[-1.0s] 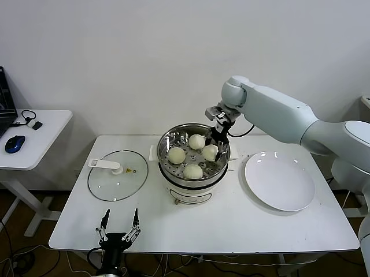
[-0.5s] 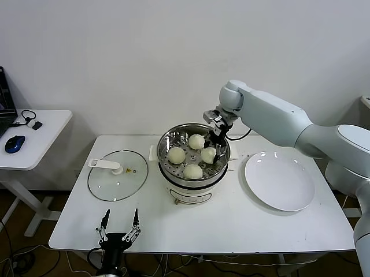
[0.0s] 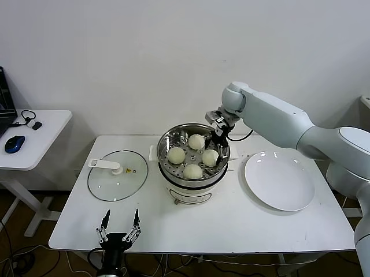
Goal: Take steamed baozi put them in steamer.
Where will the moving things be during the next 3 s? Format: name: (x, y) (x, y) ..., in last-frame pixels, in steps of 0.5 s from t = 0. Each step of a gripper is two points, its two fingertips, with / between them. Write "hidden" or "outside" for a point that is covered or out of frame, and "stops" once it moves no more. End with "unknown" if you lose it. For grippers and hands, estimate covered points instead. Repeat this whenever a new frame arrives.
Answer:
right gripper: (205, 148)/(217, 165) (211, 133)/(219, 152) (216, 118)/(221, 138) (222, 103)/(223, 125) (231, 129)/(239, 142) (240, 155)/(255, 158) (249, 181)/(271, 175)

